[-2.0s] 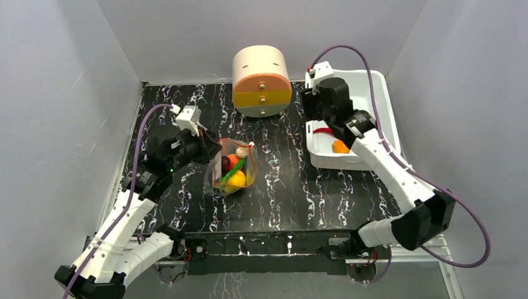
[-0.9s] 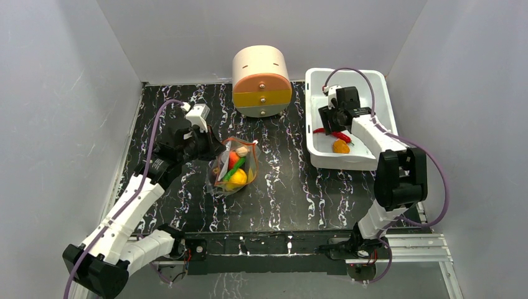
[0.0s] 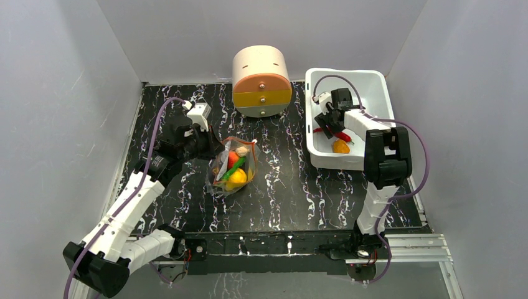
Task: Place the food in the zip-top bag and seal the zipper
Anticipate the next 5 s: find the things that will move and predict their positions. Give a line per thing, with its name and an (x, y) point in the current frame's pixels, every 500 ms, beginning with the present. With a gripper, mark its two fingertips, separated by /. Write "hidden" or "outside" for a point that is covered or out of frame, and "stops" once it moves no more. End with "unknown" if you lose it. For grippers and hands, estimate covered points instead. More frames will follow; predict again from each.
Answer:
clear zip-top bag with red zipper: (232, 167) (231, 167) (231, 167) (227, 167) (227, 168) (243, 157) (241, 164) (240, 166) stops
red chili pepper: (333, 133) (333, 133) (335, 132) (337, 121) (336, 110) (316, 112) (298, 130) (270, 144) (251, 152) (239, 160) (243, 171)
yellow toy pear: (237, 178) (236, 178) (236, 178) (232, 179) (230, 179) (248, 170) (246, 175) (245, 177) (245, 179) (243, 181) (239, 184)
green chili pepper: (234, 169) (234, 169) (233, 169) (230, 170) (227, 170) (244, 161) (244, 168) (243, 169) (242, 171) stops
orange toy fruit: (233, 159) (232, 159) (232, 159) (228, 161) (223, 161) (243, 151) (243, 156) (243, 157) (242, 157) (241, 158) (239, 161)
dark purple toy fruit: (220, 168) (220, 168) (222, 164) (220, 164) (218, 166) (237, 156) (238, 161) (238, 162) (237, 163) stops
toy garlic bulb: (242, 151) (241, 151) (241, 151) (237, 152) (229, 151) (252, 142) (254, 149) (253, 150) stops
robot's left gripper: (224, 147)/(224, 147) (223, 147)/(223, 147) (221, 147)/(221, 147) (215, 145)/(215, 145) (216, 146)/(216, 146) (231, 136)/(231, 136) (232, 147)/(232, 147) stops
robot's right gripper: (328, 134)/(339, 126) (331, 134)/(338, 129) (336, 132)/(339, 130) (338, 123)/(341, 122) (336, 111)/(340, 109) (314, 114)/(318, 112) (296, 134)/(298, 132) (265, 148)/(267, 145) (238, 161)/(240, 157) (240, 159)/(242, 156) (238, 161)/(244, 155)

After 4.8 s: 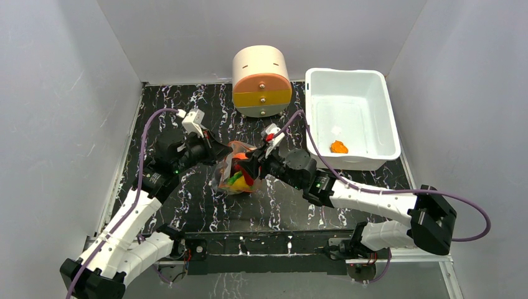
clear zip-top bag with red zipper: (238, 168) (237, 168) (237, 168) (238, 169) (241, 180) (243, 190) (243, 188) (242, 187) stops
red chili pepper: (243, 168) (242, 177) (241, 183) (239, 185) (236, 194) (233, 201) (232, 200) (231, 199) (228, 196) (224, 193) (221, 190)
yellow toy pear: (239, 183) (238, 184) (238, 184) (241, 182) (244, 190) (246, 197) stops
green chili pepper: (239, 173) (240, 172) (242, 171) (242, 172) (243, 182) (243, 191) (243, 190) (243, 189) (245, 189) (248, 190) (251, 190)
orange toy fruit: (239, 160) (238, 161) (238, 162) (240, 162) (248, 170) (255, 178) stops
dark purple toy fruit: (235, 166) (234, 166) (233, 166) (235, 166) (240, 173) (245, 179) stops
toy garlic bulb: (251, 153) (249, 153) (248, 154) (251, 154) (261, 167) (270, 177) (271, 176) (271, 175) (271, 177) (270, 180) (269, 183)
robot's left gripper: (231, 148)/(231, 148) (231, 148)/(231, 148) (230, 147)/(230, 147) (231, 149)/(231, 149) (236, 161)/(236, 161) (239, 170)/(239, 170) (239, 171)/(239, 171) (237, 170)/(237, 171) (235, 159)/(238, 173) (244, 163)/(245, 178) (257, 169)/(256, 186)
robot's right gripper: (238, 161)/(244, 155) (239, 165)/(245, 159) (255, 150)/(264, 145) (256, 158)/(268, 152) (281, 164)/(287, 148) (274, 193)/(273, 176) (261, 193)/(260, 181) (265, 185)/(265, 185) (260, 182)/(260, 182) (256, 180)/(256, 180) (255, 180)/(255, 180)

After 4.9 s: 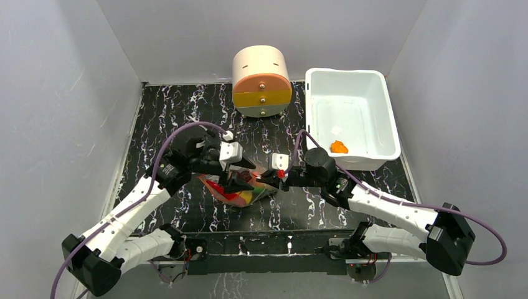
red chili pepper: (221, 190) (223, 190) (224, 190) (221, 190) (219, 190) (219, 191) (221, 191) (226, 193) (230, 193) stops
robot's left gripper: (255, 168)/(254, 186) (255, 175)/(255, 177) (254, 176)/(254, 176) (255, 173)/(255, 182) (257, 174)/(257, 180) (257, 172)/(257, 178) (256, 175)/(256, 179) (254, 176)/(254, 176) stops

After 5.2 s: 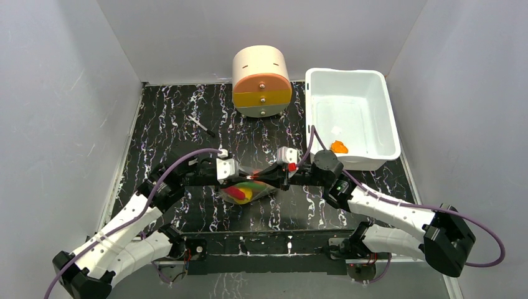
clear zip-top bag with red zipper: (245, 185) (244, 194) (247, 199) (251, 195) (258, 193) (259, 195) (258, 197) (256, 201) (259, 197) (261, 185) (262, 179)
red chili pepper: (232, 192) (231, 197) (235, 200) (255, 199) (261, 198) (264, 201) (263, 201) (261, 205) (264, 205) (268, 189) (271, 179)
yellow toy pear: (244, 194) (243, 207) (243, 215) (246, 208) (250, 206) (254, 209) (252, 209) (249, 212) (251, 213) (253, 197) (253, 182)
green chili pepper: (249, 186) (253, 194) (259, 202) (257, 195) (260, 194) (263, 197) (262, 197) (260, 200) (261, 202) (262, 188) (265, 179)
orange toy fruit: (258, 181) (259, 193) (261, 205) (265, 197) (268, 195) (272, 201) (271, 201) (269, 203) (268, 209) (269, 205) (270, 198)
dark purple toy fruit: hidden (246, 193) (248, 197) (251, 191) (256, 189) (261, 193) (259, 192) (257, 195) (254, 201) (249, 201) (248, 197)
toy garlic bulb: hidden (273, 192) (276, 199) (279, 192) (283, 193) (287, 198) (285, 198) (283, 203) (284, 205) (285, 198) (286, 196)
robot's left gripper: (249, 177)/(249, 178) (240, 178)/(240, 179) (236, 179)/(236, 180) (232, 180)/(232, 181) (227, 182)/(227, 182) (217, 184)/(218, 184) (211, 186)/(211, 186) (209, 186)/(209, 186) (218, 182)/(218, 182) (223, 157)/(227, 161) (216, 133)/(237, 150)
robot's right gripper: (254, 177)/(254, 177) (255, 171)/(255, 171) (264, 171)/(264, 171) (274, 168)/(274, 168) (282, 170)/(282, 170) (288, 170)/(288, 170) (290, 174)/(290, 174) (287, 183)/(287, 183) (283, 167)/(283, 167) (277, 146)/(281, 141) (280, 138)/(303, 127)

